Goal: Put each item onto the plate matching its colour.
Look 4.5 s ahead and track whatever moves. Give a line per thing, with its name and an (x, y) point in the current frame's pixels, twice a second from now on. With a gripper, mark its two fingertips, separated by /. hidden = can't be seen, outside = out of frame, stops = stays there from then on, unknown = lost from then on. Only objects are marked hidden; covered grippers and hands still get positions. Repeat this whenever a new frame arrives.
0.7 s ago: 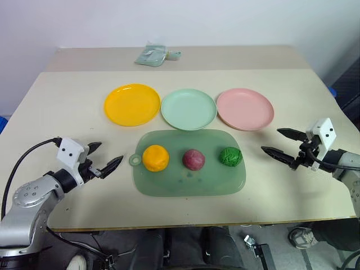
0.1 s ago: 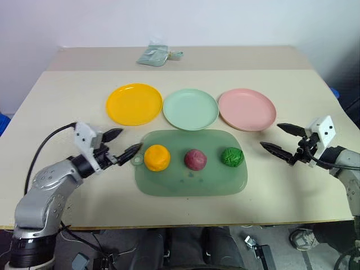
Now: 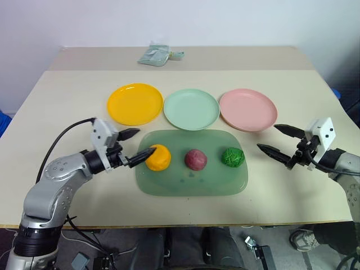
yellow-orange ball: (157, 158) (147, 134) (137, 110) (132, 101) (129, 102) (127, 104) stops
dark pink ball: (195, 160) (197, 160) (199, 160) (207, 152) (224, 133) (241, 113) (246, 114) (246, 115) (246, 115) hidden
green ball: (232, 157) (235, 157) (237, 158) (237, 158) (235, 157) (233, 157) (232, 157) (220, 135) (191, 101) (173, 99)
left gripper: (140, 130)/(156, 147) (134, 116)/(151, 129) (128, 102)/(146, 110) (132, 105)/(149, 114) (148, 124)/(161, 142) (164, 144)/(174, 169) (169, 151)/(179, 178) (156, 146)/(168, 171) (130, 135)/(147, 154) (121, 134)/(141, 152)
right gripper: (274, 126)/(257, 145) (255, 126)/(239, 147) (235, 126)/(221, 150) (231, 123)/(217, 145) (239, 114)/(226, 130) (247, 105)/(235, 115) (242, 127)/(232, 141) (224, 126)/(213, 142) (210, 95)/(196, 109) (216, 95)/(200, 115)

